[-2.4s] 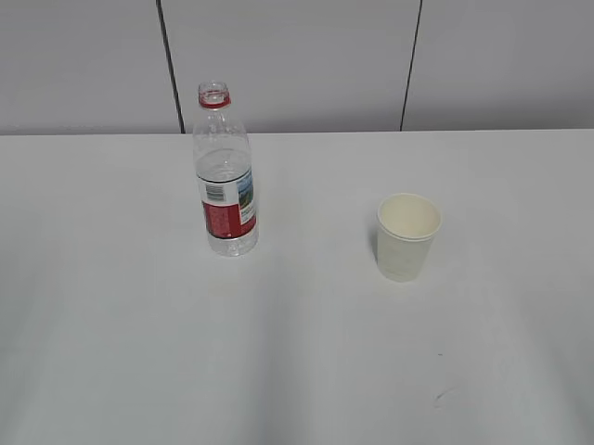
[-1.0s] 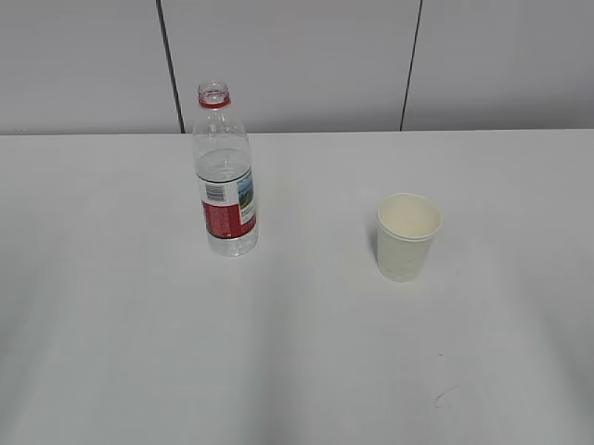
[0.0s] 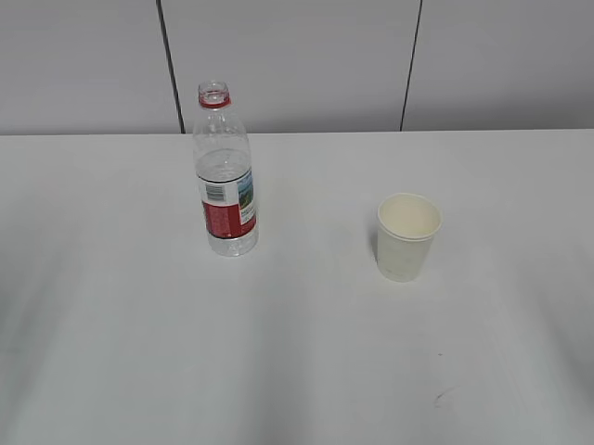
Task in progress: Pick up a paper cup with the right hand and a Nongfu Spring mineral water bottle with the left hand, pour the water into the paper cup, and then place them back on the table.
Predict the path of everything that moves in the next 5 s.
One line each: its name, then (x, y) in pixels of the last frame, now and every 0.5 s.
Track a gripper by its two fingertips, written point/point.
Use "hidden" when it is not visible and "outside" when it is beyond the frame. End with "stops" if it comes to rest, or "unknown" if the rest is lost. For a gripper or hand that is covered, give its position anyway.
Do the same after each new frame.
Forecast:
robot's left gripper: outside outside outside outside outside outside/(6, 179) (55, 224)/(94, 238) (68, 211)/(109, 225) (85, 206)/(125, 221) stops
robot's right gripper: outside outside outside outside (539, 230)/outside (508, 246)/(560, 219) (472, 309)/(513, 281) (451, 309)/(488, 282) (440, 306)/(475, 281) (419, 287)/(450, 263) (396, 274)/(422, 248)

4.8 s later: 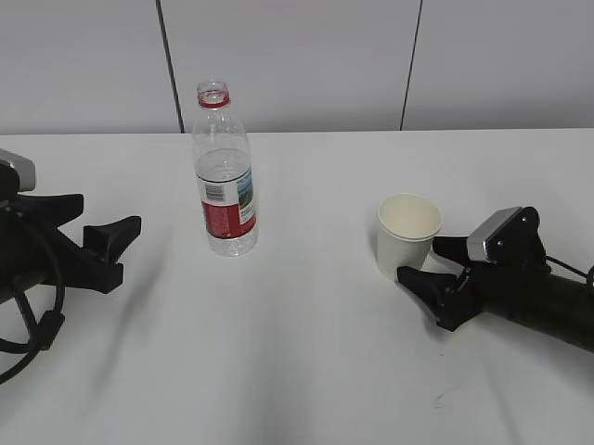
clear water bottle with red label: (226, 173) (226, 173) (226, 173) (226, 173) (226, 173) (226, 173) (225, 173) (224, 172) (223, 162) (229, 137) (249, 128)
white paper cup: (407, 236) (397, 237) (400, 231) (401, 230) (399, 223) (397, 217) (397, 209) (394, 200) (389, 208) (384, 216) (376, 210)
robot's left gripper: (90, 207)/(128, 223) (90, 207)/(128, 223) (90, 207)/(129, 223) (97, 207)/(135, 225) (127, 205)/(169, 227) (192, 198)/(228, 221) (220, 188)/(255, 210) (225, 207)/(251, 223) (226, 197)/(244, 211) (215, 167)/(231, 186) (224, 147)/(236, 169)
robot's right gripper: (404, 274)/(432, 249) (378, 270)/(405, 244) (379, 259)/(407, 235) (381, 258)/(402, 238) (377, 244)/(397, 223) (377, 244)/(396, 223) (376, 245)/(395, 224) (374, 223)/(394, 202) (371, 239)/(387, 215) (370, 248)/(385, 225) (362, 240)/(376, 219)

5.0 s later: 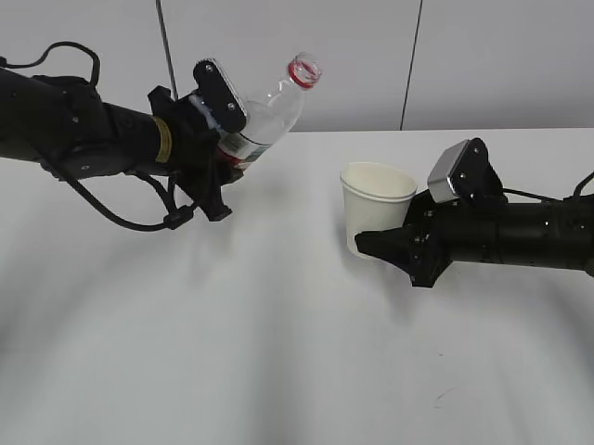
clear water bottle with red label: (249, 128) (254, 129) (259, 131) (265, 136) (262, 140) (261, 142) (261, 145) (265, 147) (268, 148) stops
white paper cup: (376, 210) (375, 204) (366, 208) (356, 206) (356, 219) (356, 231) (356, 238) (356, 240) (355, 242) stops
robot's left gripper: (224, 147)/(236, 169) (220, 131)/(227, 156) (226, 128)/(229, 154) (230, 119)/(230, 146) (227, 113)/(223, 140) (229, 110)/(223, 137) (231, 109)/(224, 135) (241, 108)/(232, 134) stops
robot's right gripper: (362, 240)/(376, 219) (362, 234)/(375, 214) (357, 238)/(368, 216) (346, 234)/(357, 213) (350, 249)/(358, 227) (352, 259)/(360, 236) (354, 269)/(361, 247) (354, 270)/(360, 247) (353, 271)/(359, 248) stops

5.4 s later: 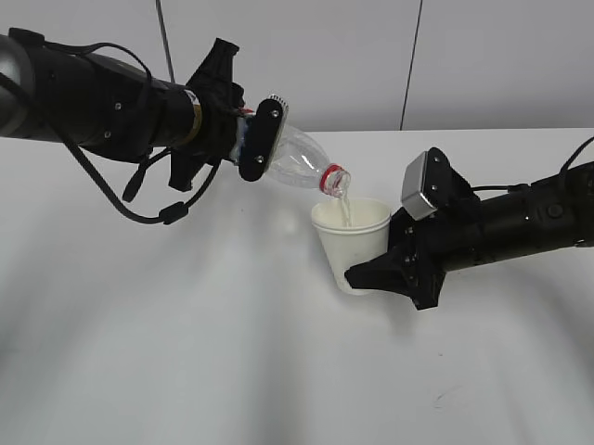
clear water bottle with red label: (268, 147) (268, 147) (268, 147) (268, 147) (269, 142) (259, 118) (235, 85) (225, 104) (229, 148) (231, 164) (230, 165)
white paper cup: (354, 246) (354, 246) (354, 246) (354, 246) (355, 230) (362, 195) (384, 154) (402, 151) (403, 178) (403, 184) (403, 186)
robot's left gripper: (237, 105)/(228, 130) (237, 105)/(228, 130) (237, 105)/(228, 130) (236, 104)/(228, 130) (235, 105)/(229, 131) (222, 124)/(226, 151) (213, 108)/(231, 124) (228, 143)/(247, 154) (240, 191)/(257, 202) (236, 203)/(253, 215) (236, 204)/(253, 216)
robot's right gripper: (352, 276)/(357, 252) (352, 276)/(357, 252) (352, 276)/(357, 252) (352, 276)/(357, 252) (350, 256)/(358, 233) (349, 223)/(361, 203) (368, 172)/(387, 156) (381, 178)/(402, 166) (383, 199)/(404, 187) (385, 201)/(406, 191) (385, 205)/(409, 193)

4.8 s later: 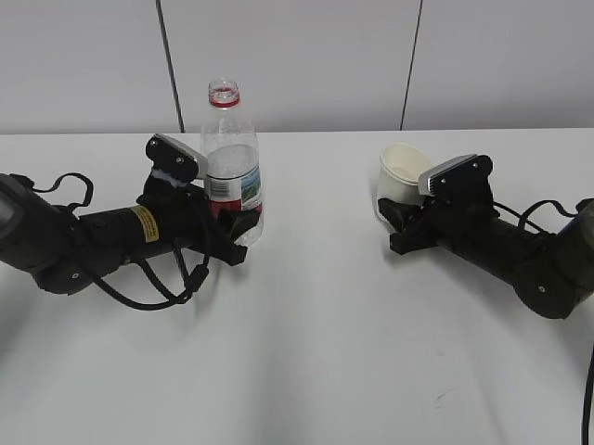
robot's left gripper: (237, 203)/(253, 215) (229, 205)/(253, 223) (209, 216)/(240, 240) (158, 219)/(193, 238) (75, 172)/(116, 183) (52, 142)/(95, 153) outside/(44, 132) outside/(18, 157) outside outside outside
robot's right gripper: (385, 205)/(408, 193) (382, 206)/(412, 192) (390, 227)/(424, 215) (436, 245)/(475, 239) (501, 212)/(544, 215) (529, 212)/(577, 214) (576, 221)/outside (586, 194)/outside (568, 138)/outside (519, 145)/(568, 138) (565, 127)/outside

